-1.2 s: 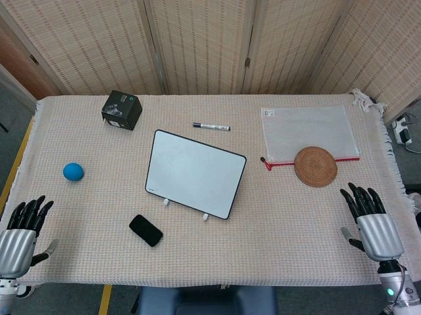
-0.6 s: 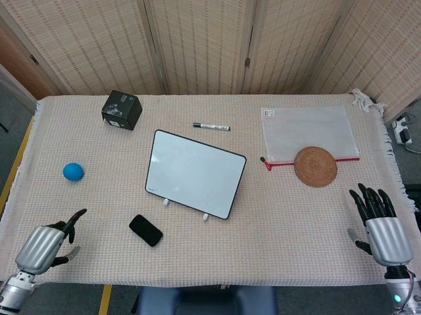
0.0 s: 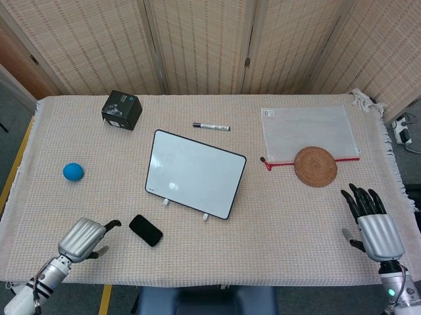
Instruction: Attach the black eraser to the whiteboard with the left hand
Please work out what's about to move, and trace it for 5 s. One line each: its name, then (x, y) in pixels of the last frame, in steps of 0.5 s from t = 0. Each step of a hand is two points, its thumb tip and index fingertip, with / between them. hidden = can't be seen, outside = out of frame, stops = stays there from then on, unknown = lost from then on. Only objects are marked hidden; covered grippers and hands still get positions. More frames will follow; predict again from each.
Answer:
black eraser: (146, 230) (146, 230) (146, 230) (146, 230) (148, 225) (155, 211) (169, 193) (178, 184) (181, 181) stops
left robot hand: (107, 247)/(120, 224) (122, 245)/(139, 219) (134, 243)/(148, 219) (136, 240)/(151, 218) (139, 234)/(152, 212) (148, 219)/(156, 198) (162, 203)/(168, 180) (170, 195)/(178, 171) (173, 193)/(183, 168) (176, 194)/(187, 166) (160, 202)/(168, 169)
right robot hand: (343, 229)/(341, 190) (340, 229)/(337, 191) (340, 230)/(338, 191) (342, 231)/(340, 192) (342, 232)/(340, 193) (342, 232)/(340, 193) (344, 232)/(343, 193) (348, 232)/(348, 192) stops

